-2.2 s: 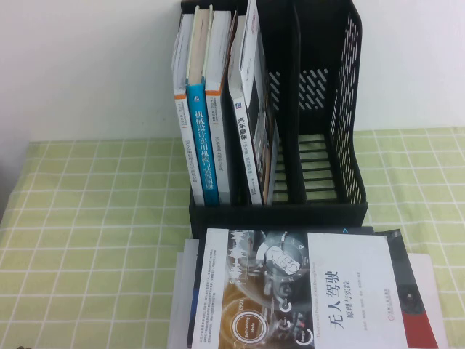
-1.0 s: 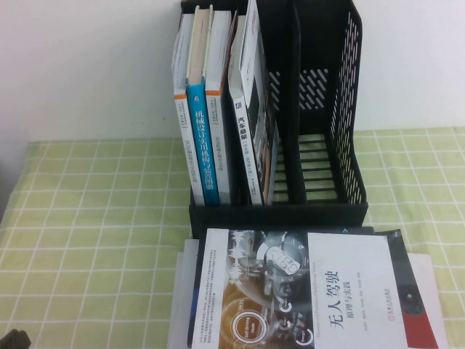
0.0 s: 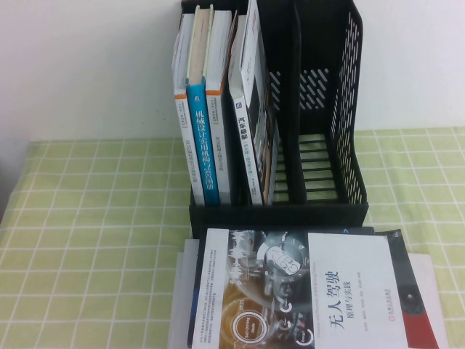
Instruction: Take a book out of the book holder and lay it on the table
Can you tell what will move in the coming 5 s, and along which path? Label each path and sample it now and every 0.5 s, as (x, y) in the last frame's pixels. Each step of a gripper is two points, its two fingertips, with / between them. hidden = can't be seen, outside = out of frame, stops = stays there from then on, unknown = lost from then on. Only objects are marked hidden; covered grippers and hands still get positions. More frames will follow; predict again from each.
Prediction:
grey AgileX robotics brochure: (262, 105) (262, 105) (262, 105) (262, 105) (262, 105) (263, 105) (265, 104) (270, 103) (277, 91) (312, 70) (360, 65)
robot's left gripper: outside outside (29, 168)/(29, 168) (178, 107)/(178, 107) (202, 64)/(202, 64) (217, 109)/(217, 109) (219, 98)/(219, 98) (251, 71)/(251, 71) (255, 83)/(255, 83) (257, 91)/(257, 91) (264, 100)/(264, 100)
robot's right gripper: outside outside outside (452, 171)/(453, 171) (271, 106)/(290, 95) (232, 73)/(258, 64) (242, 69)/(268, 58) (255, 93)/(279, 84) (266, 106)/(269, 105) outside outside

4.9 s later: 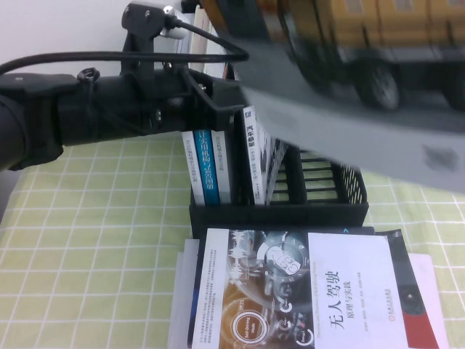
grey AgileX robotics brochure: (356, 51) (374, 121) (360, 222) (340, 262) (320, 285) (320, 289) stops
robot's left gripper: (262, 97)/(262, 97) (259, 107)/(259, 107) (171, 89)/(171, 89) (154, 131)/(154, 131) (155, 135)/(155, 136) (137, 146)/(137, 146) (14, 240)/(14, 241) (24, 327)/(24, 327) (16, 301)/(17, 301) (16, 301)/(17, 301) outside
robot's right gripper: outside (462, 63)/(463, 60) (392, 247)/(392, 245) (291, 242)/(291, 241) (269, 325)/(270, 303) outside/(238, 334) outside outside outside outside outside

